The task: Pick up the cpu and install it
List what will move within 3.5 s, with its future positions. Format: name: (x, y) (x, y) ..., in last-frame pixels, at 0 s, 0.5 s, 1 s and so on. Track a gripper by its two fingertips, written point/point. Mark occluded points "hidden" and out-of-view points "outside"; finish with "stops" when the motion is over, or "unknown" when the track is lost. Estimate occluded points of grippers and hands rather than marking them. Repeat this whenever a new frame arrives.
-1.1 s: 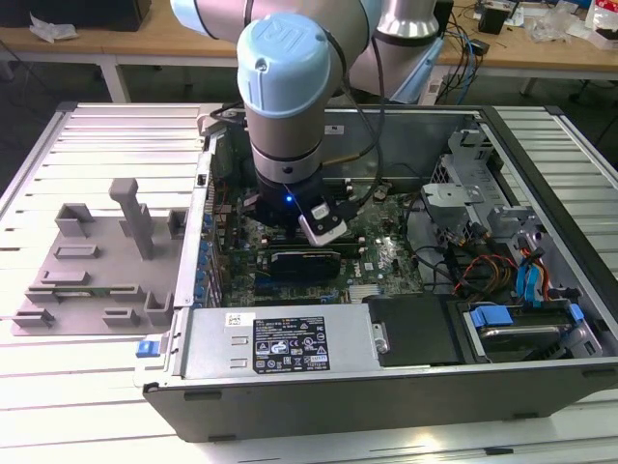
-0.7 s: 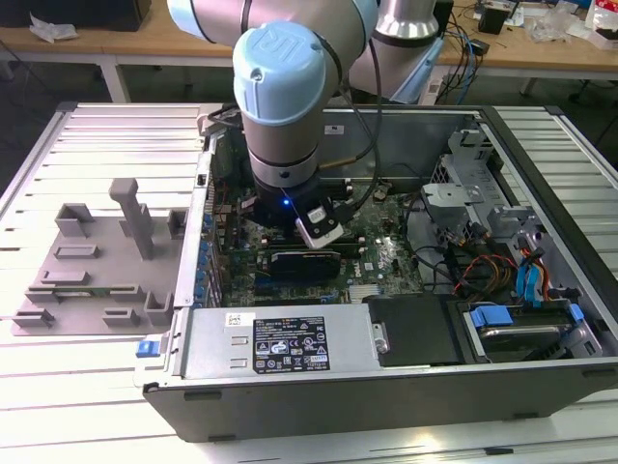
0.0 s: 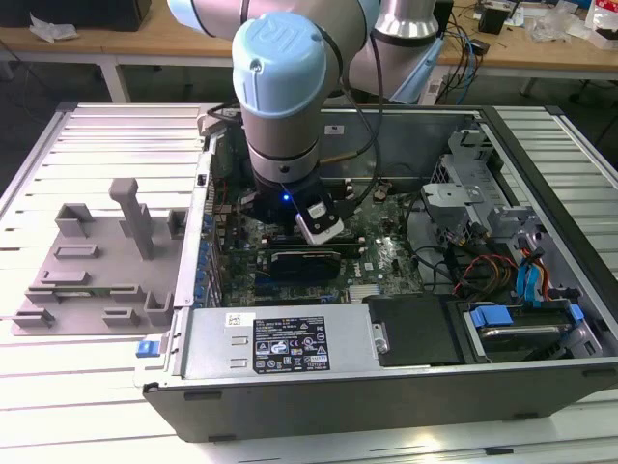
gripper: (290, 231)/(290, 231) (290, 223)/(290, 223) (293, 218)/(293, 218) (306, 220)/(306, 220) (307, 215)/(307, 215) (314, 214)/(314, 214) (316, 209)/(315, 209) (316, 208)/(315, 208)

